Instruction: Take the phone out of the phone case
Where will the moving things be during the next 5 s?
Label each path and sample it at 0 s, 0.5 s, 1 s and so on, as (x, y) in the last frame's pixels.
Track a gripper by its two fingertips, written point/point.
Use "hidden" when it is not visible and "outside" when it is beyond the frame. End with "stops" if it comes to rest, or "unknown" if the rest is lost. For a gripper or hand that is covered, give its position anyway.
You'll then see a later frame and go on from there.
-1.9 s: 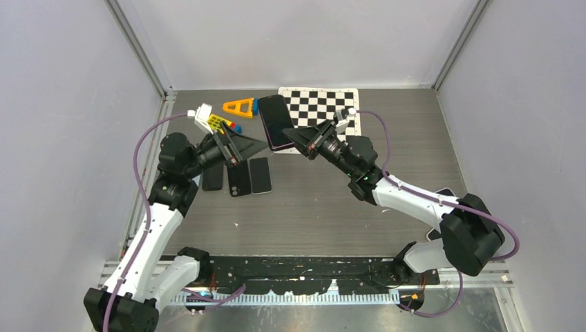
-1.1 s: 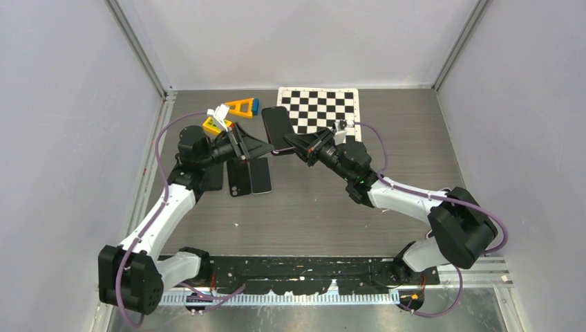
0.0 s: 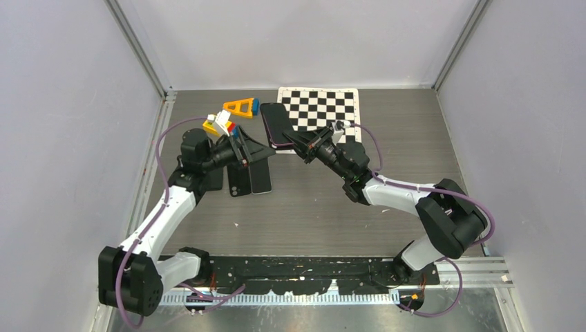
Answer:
black phone case: (277, 126) (276, 128) (273, 136) (280, 154) (293, 177) (296, 184) stops
black phone with purple edge: (277, 126) (276, 126) (273, 132) (305, 161) (318, 174) (320, 178) stops
robot's left gripper: (267, 155)/(274, 150) (265, 150)/(273, 146) (273, 146)/(274, 144) (282, 164)/(283, 163) (294, 190)/(296, 188) (287, 188)/(302, 179) (278, 190)/(296, 183) (270, 179)/(291, 175) (265, 177)/(288, 175) (268, 181)/(291, 177) (268, 181)/(291, 177)
robot's right gripper: (283, 133)/(283, 134) (283, 134)/(282, 135) (280, 140)/(280, 141) (312, 171)/(313, 172) (329, 187)/(330, 188) (322, 181)/(326, 184) (328, 189)/(343, 196) (383, 153)/(404, 168) (420, 183)/(433, 206) (428, 195)/(435, 219) (426, 197)/(434, 219)

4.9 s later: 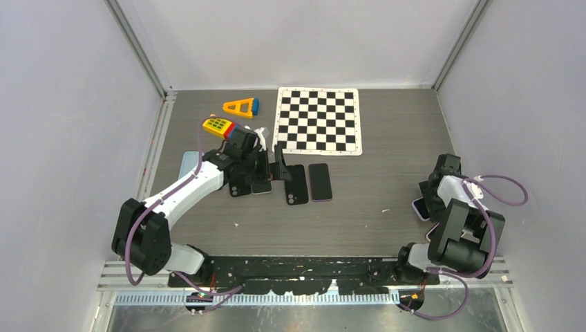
lilac phone case: (436, 204) (435, 201) (392, 180) (389, 178) (388, 174) (357, 179) (316, 184) (293, 184) (285, 182) (280, 171) (279, 149)
black phone with purple edge: (436, 204) (435, 201) (392, 180) (389, 178) (388, 174) (357, 179) (316, 184) (293, 184) (285, 182) (280, 171) (279, 149)
robot's left gripper: (268, 181)/(291, 177) (267, 182)/(289, 178) (269, 181)/(291, 176) (268, 182)/(290, 177) (267, 182)/(288, 176) (270, 172)/(290, 165) (278, 160)/(293, 151) (281, 172)/(292, 165) (285, 170)/(286, 169) (284, 161)/(285, 161) (277, 130)/(278, 129)
robot's right gripper: (426, 197)/(434, 220) (423, 194)/(434, 214) (379, 180)/(397, 193) (379, 175)/(399, 187) (379, 171)/(397, 182) (339, 167)/(356, 177) (299, 189)/(315, 190) (284, 184)/(300, 184) (274, 180)/(291, 179) (291, 183)/(307, 175) (283, 174)/(294, 173)

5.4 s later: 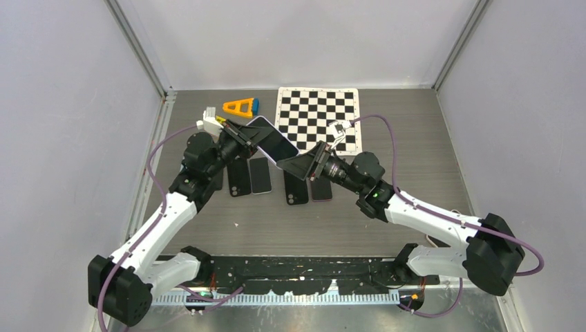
lilac phone case: (272, 140) (270, 139) (268, 138) (270, 141) (271, 143) (267, 149) (263, 158) (260, 169) (260, 170) (259, 168) (260, 164)
black phone with purple edge: (272, 140) (270, 139) (268, 138) (270, 141) (271, 143) (267, 149) (263, 158) (260, 169) (260, 170) (259, 168) (260, 164)
robot's left gripper: (270, 129)/(271, 128) (266, 127)/(266, 125) (266, 127)/(266, 126) (269, 130)/(269, 127) (269, 133)/(269, 131) (265, 133)/(265, 131) (269, 151)/(270, 150) (270, 158)/(270, 158) (270, 158)/(271, 158) stops
robot's right gripper: (278, 163)/(284, 162) (276, 160)/(278, 160) (273, 161)/(275, 161) (274, 162)/(276, 158) (274, 163)/(278, 158) (282, 179)/(295, 168) (289, 189)/(298, 178) (276, 192)/(280, 186) (274, 198)/(275, 195) (272, 195)/(273, 195) (278, 187)/(278, 187)

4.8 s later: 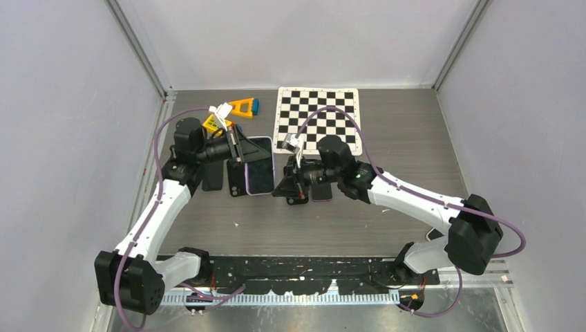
lilac phone case: (259, 165) (262, 162) (265, 157) (264, 153) (262, 149) (261, 149) (259, 149) (259, 147) (260, 143) (266, 140) (275, 130)
black phone with purple edge: (259, 165) (262, 162) (265, 157) (264, 153) (262, 149) (261, 149) (259, 149) (259, 147) (260, 143) (266, 140) (275, 130)
robot's left gripper: (270, 154)/(271, 154) (275, 161)/(276, 160) (268, 145)/(269, 143) (265, 145)/(265, 142) (263, 141)/(262, 138) (264, 142)/(263, 139) (260, 142)/(258, 139) (254, 140)/(253, 137) (261, 128)/(261, 125) (269, 132)/(269, 130) (263, 148)/(268, 144)
robot's right gripper: (274, 192)/(274, 191) (288, 185)/(289, 184) (285, 175)/(288, 167) (272, 170)/(278, 165) (270, 163)/(276, 160) (271, 162)/(271, 162) (266, 159)/(269, 159) (265, 154)/(267, 158) (264, 147)/(264, 152) (269, 153)/(269, 153) (282, 138)/(281, 139)

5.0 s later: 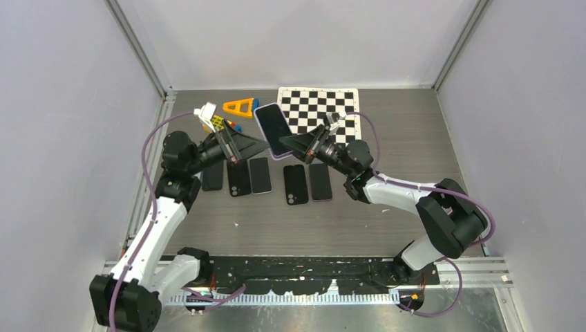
lilac phone case: (275, 130) (278, 127) (271, 134) (269, 143) (258, 174) (251, 216) (250, 219) stops
black phone with purple edge: (275, 130) (278, 125) (272, 131) (270, 140) (283, 169) (290, 206) (276, 207) (269, 209) stops
robot's left gripper: (263, 148)/(269, 143) (263, 157)/(271, 153) (266, 158)/(271, 155) (267, 157)/(271, 154) (256, 189)/(257, 189) (249, 229)/(250, 228) (243, 233)/(249, 229) (231, 222)/(247, 213) (233, 204)/(250, 196) (239, 191)/(260, 183) (241, 191)/(263, 185)
robot's right gripper: (280, 139)/(280, 140) (284, 136)/(283, 137) (277, 141)/(277, 142) (274, 145)/(273, 147) (287, 177)/(287, 178) (295, 218)/(297, 219) (279, 215)/(280, 215) (274, 219)/(283, 222) (290, 199)/(313, 202) (404, 162)/(427, 180) (449, 200)/(461, 226)

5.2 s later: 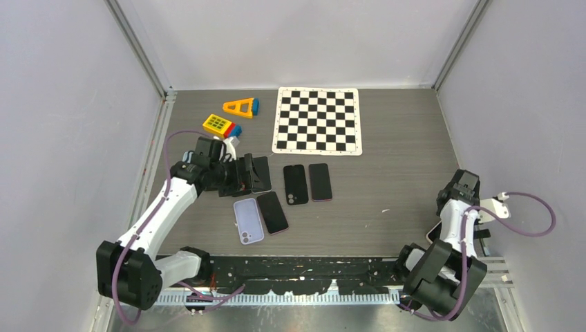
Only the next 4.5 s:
phone in pale pink case: (449, 231) (449, 227) (446, 223) (435, 206) (430, 197) (430, 193) (428, 189) (411, 177) (403, 172) (377, 176)
robot's left gripper: (243, 192)/(264, 186) (244, 192)/(265, 187) (244, 190)/(265, 184) (243, 189)/(264, 183) (242, 186)/(262, 179) (242, 185)/(261, 178) stops
robot's right gripper: (455, 213)/(461, 240) (464, 221)/(460, 249) (466, 213)/(458, 238) (448, 194)/(444, 220) (429, 184)/(432, 209) (427, 185)/(433, 208) (422, 181)/(432, 200) (395, 170)/(414, 182) (391, 169)/(409, 181) (371, 175)/(389, 186)

